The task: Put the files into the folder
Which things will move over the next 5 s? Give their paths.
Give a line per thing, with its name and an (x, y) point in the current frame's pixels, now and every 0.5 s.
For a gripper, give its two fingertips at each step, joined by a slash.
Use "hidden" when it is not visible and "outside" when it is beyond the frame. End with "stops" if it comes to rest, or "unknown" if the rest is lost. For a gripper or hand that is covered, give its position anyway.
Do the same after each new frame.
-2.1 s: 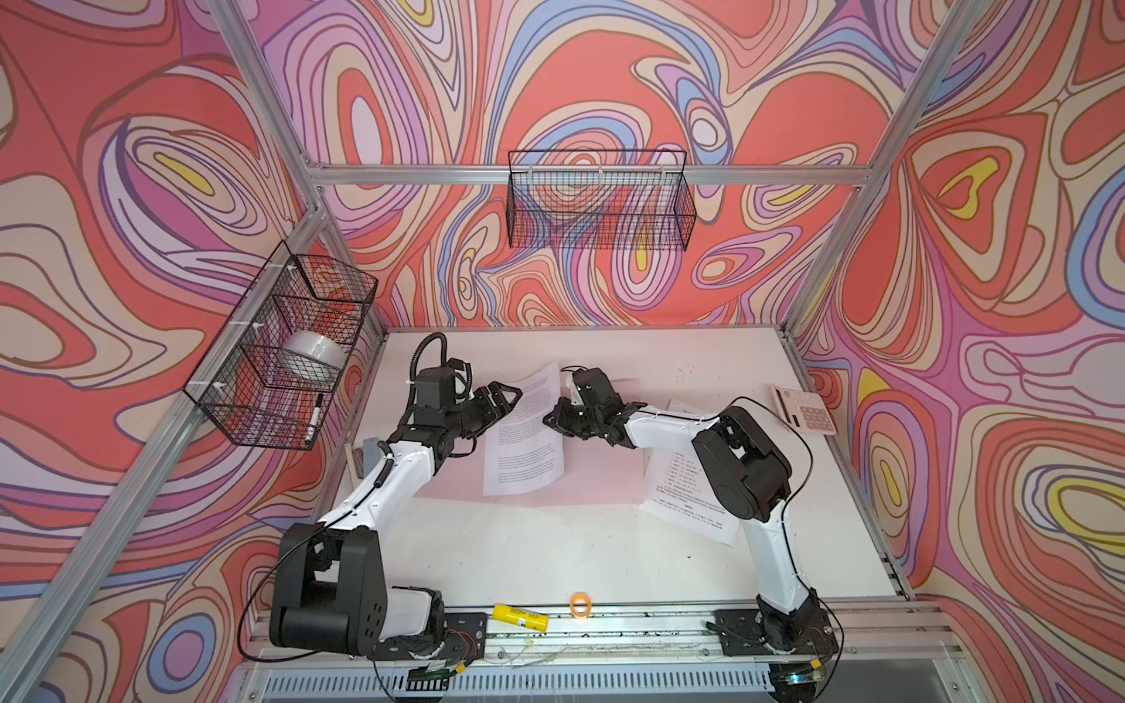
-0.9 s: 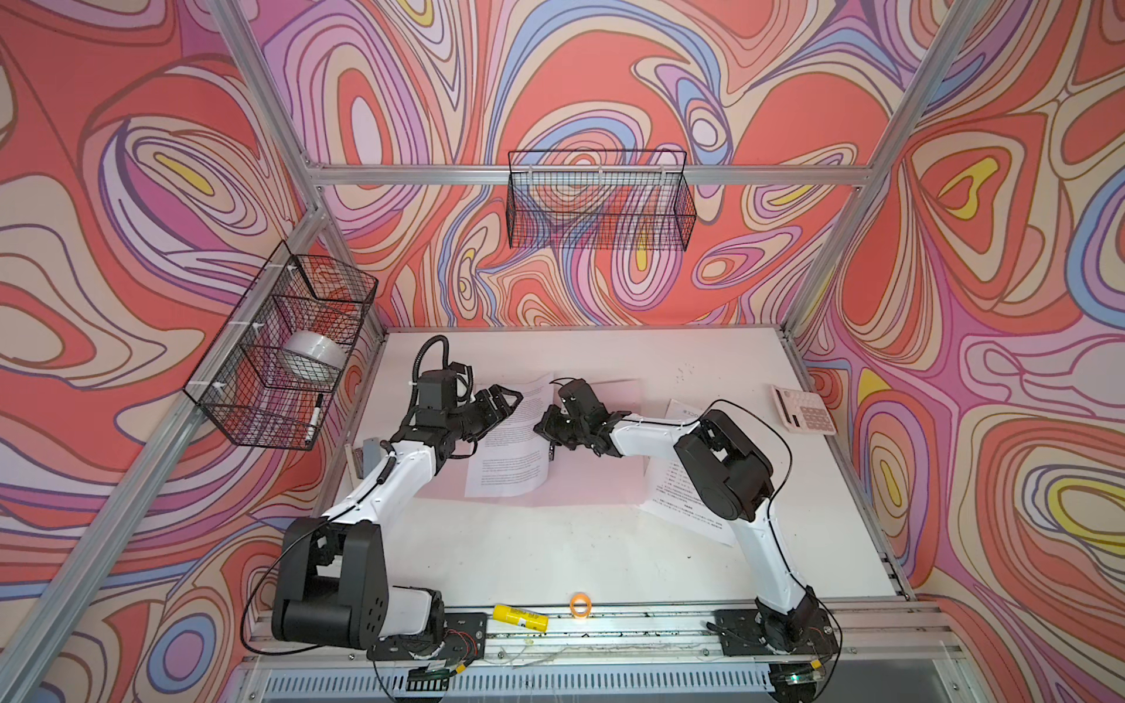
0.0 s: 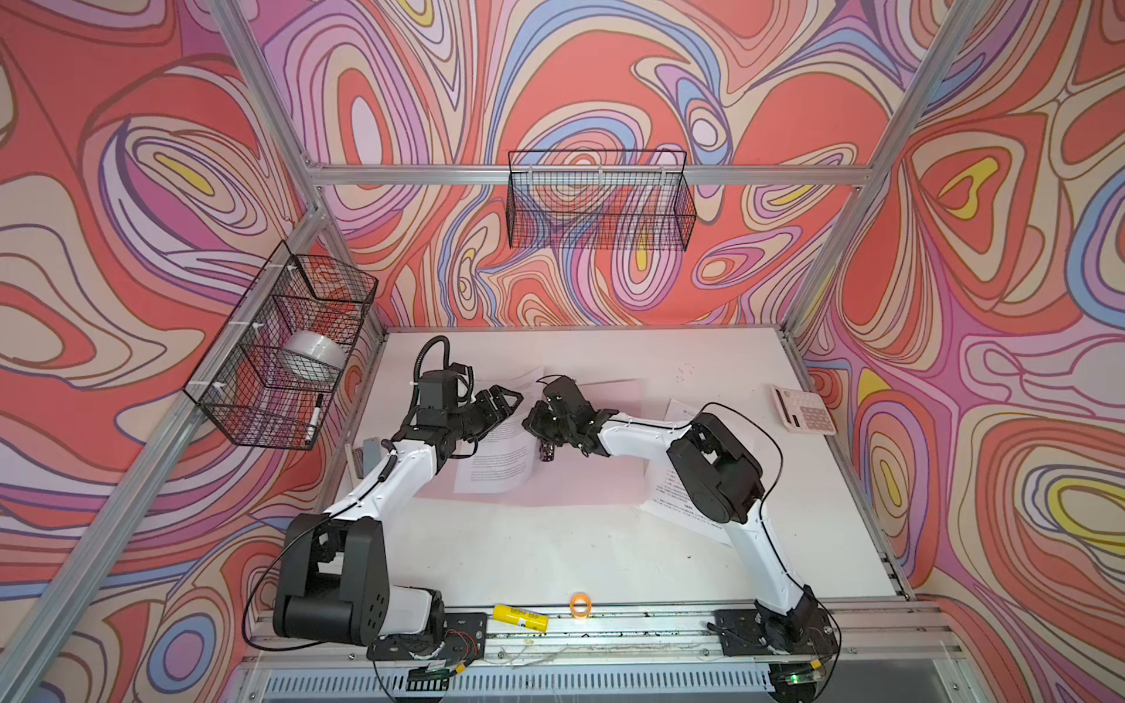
robot's left gripper: (501, 414)/(520, 398) (501, 415)/(520, 399) (501, 415)/(520, 398) (502, 416)/(521, 398) (507, 416)/(526, 399) (511, 416)/(531, 401) (512, 419)/(532, 404) (513, 421)/(534, 406) (512, 421)/(533, 406) (476, 416)/(504, 400) (424, 422)/(456, 407)
robot's right gripper: (523, 422)/(523, 422) (519, 432)/(519, 432) (510, 431)/(510, 431) (515, 435)/(528, 441) (526, 456)/(538, 461) (537, 475)/(546, 479) (541, 482)/(541, 482) (529, 478)/(529, 478) (531, 484)/(531, 484) (558, 479)/(558, 479) (558, 480)/(558, 480)

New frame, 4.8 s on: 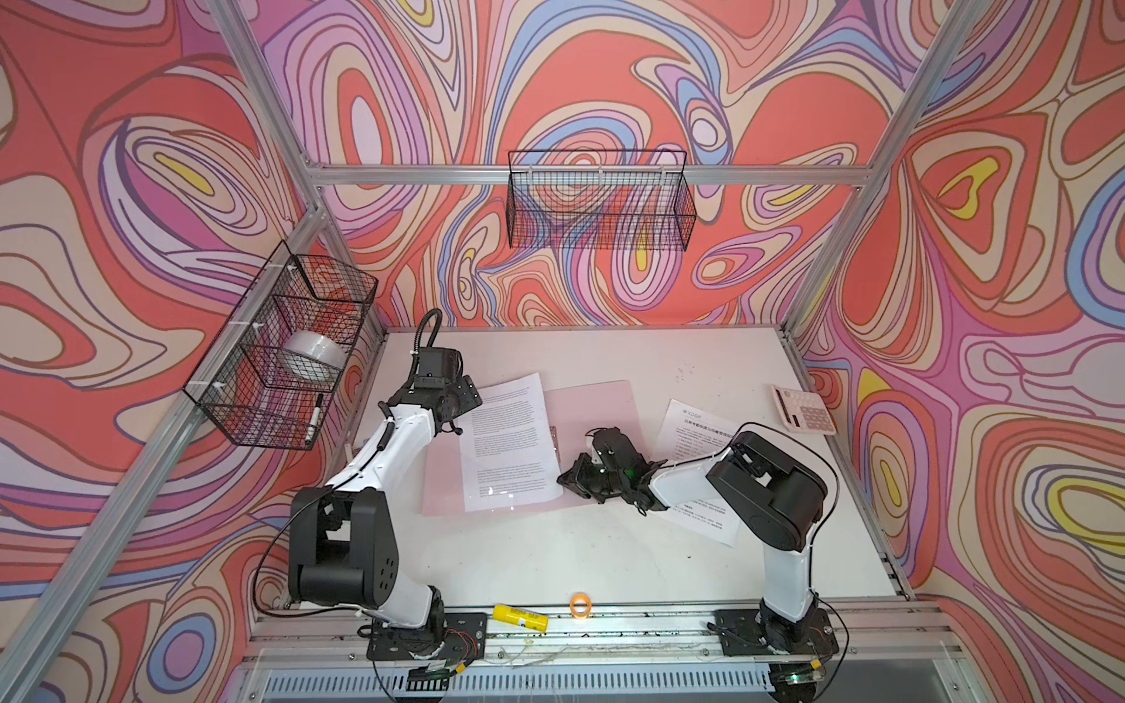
robot's left gripper: (438, 409)/(469, 394) (418, 426)/(450, 411) (430, 431)/(458, 414) stops
robot's right gripper: (558, 480)/(558, 480) (557, 481)/(557, 481) (557, 480)/(557, 480) (551, 477)/(551, 477) (552, 485)/(552, 485) (554, 484)/(554, 484) (539, 488)/(539, 488) (533, 491)/(533, 491) (522, 484)/(530, 492) (538, 462)/(549, 475) (593, 471)/(605, 483)

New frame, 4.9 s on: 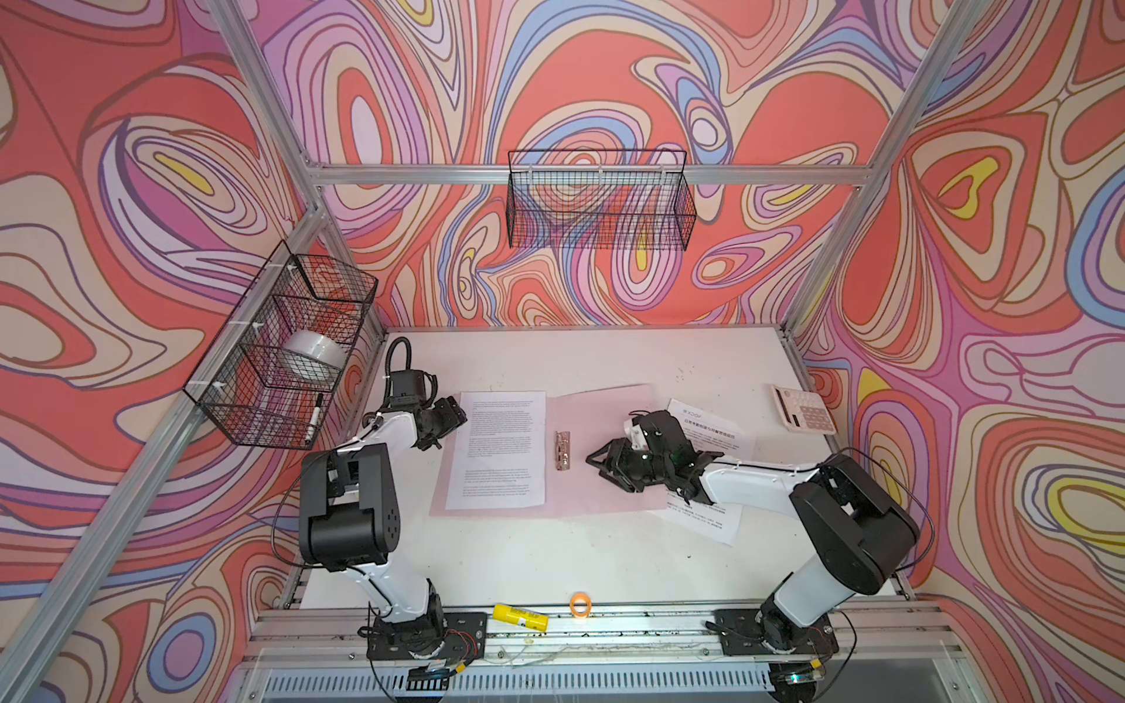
robot's left gripper: (438, 432)/(463, 414) (433, 432)/(460, 414) (458, 414)/(473, 400) (439, 410)/(461, 394) (434, 424)/(458, 408) (450, 413)/(468, 399) (469, 410)/(474, 406) stops
robot's right gripper: (587, 460)/(598, 473) (606, 478)/(618, 488) (597, 470)/(607, 479) (602, 469)/(610, 478) (609, 471)/(616, 480) (609, 469)/(616, 477) (608, 466)/(616, 474) (601, 467)/(612, 475) (565, 481)/(577, 487) (547, 473)/(559, 479) (535, 479)/(548, 483)

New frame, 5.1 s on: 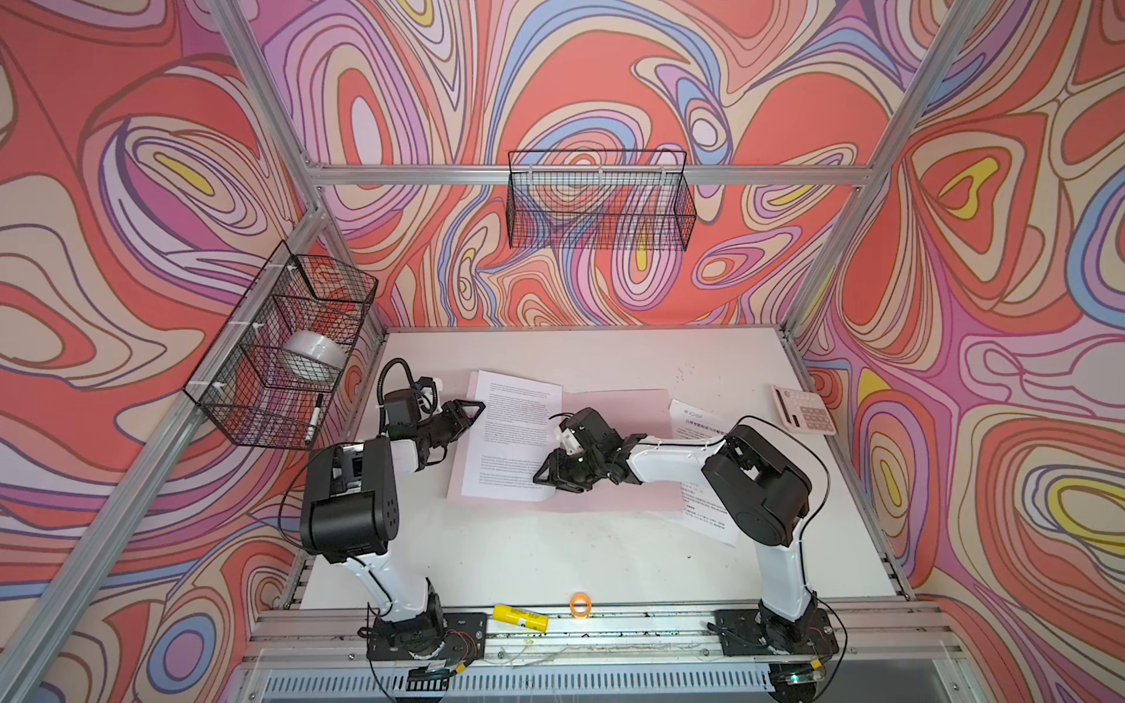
robot's right gripper: (534, 480)/(546, 485) (542, 483)/(559, 487) (556, 485)/(566, 489) (558, 488)/(558, 488) (555, 488)/(555, 488) (548, 488)/(548, 488) (544, 488)/(544, 488) (537, 482)/(552, 489) (570, 455)/(586, 463) (588, 446)/(592, 447) (576, 452)/(580, 454)

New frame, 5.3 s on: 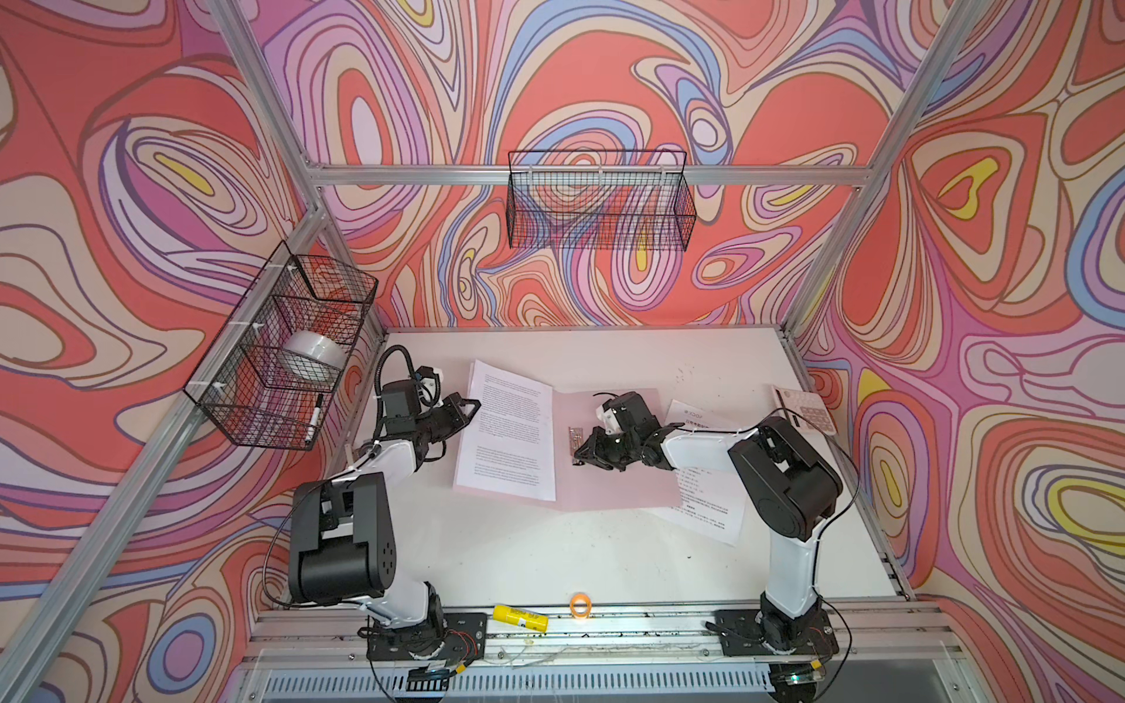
robot's left gripper: (479, 405)/(479, 404) (480, 404)/(480, 404) (481, 404)/(481, 404) (480, 404)/(481, 404) (480, 403)/(480, 403) (489, 408)/(489, 408) (483, 407)/(484, 407) (487, 393)/(487, 392) (467, 399)/(486, 390) (475, 346)/(511, 338) (613, 358)/(640, 356)
robot's right gripper: (575, 454)/(579, 456) (576, 457)/(580, 459) (576, 458)/(580, 460) (575, 462)/(575, 462) (576, 461)/(576, 461) (597, 449)/(597, 449) (598, 414)/(611, 420) (642, 420)/(655, 427) (662, 422)/(674, 429) (658, 429)/(669, 436) (680, 422)/(691, 429)

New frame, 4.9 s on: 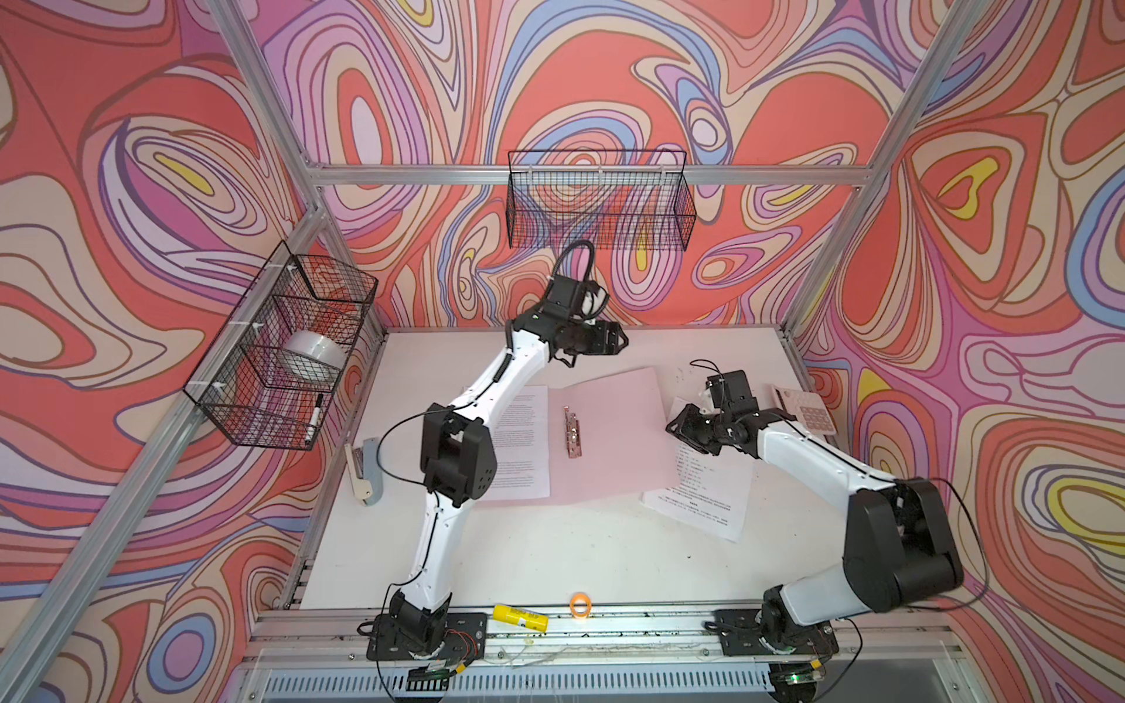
white sheet with heading and list: (703, 467) (703, 467) (703, 467) (703, 467) (705, 470) (717, 489) (723, 503) (716, 495) (682, 448) (645, 434) (629, 438)
robot's left gripper: (598, 343)/(627, 342) (648, 374)/(671, 371) (669, 402)/(691, 399) (674, 398)/(695, 395) (683, 407)/(694, 405) (700, 419)/(700, 419) (744, 439)/(744, 439) (749, 432)/(750, 432) (645, 363)/(646, 363) (608, 370)/(608, 370) (591, 378)/(592, 378)
robot's right gripper: (668, 428)/(679, 435) (694, 413)/(705, 422) (700, 417)/(709, 425) (701, 418)/(710, 426) (698, 424)/(706, 431) (704, 420)/(712, 427) (751, 375)/(759, 382) (757, 359)/(765, 366) (726, 360)/(732, 366) (690, 394)/(698, 399) (650, 409)/(658, 412)

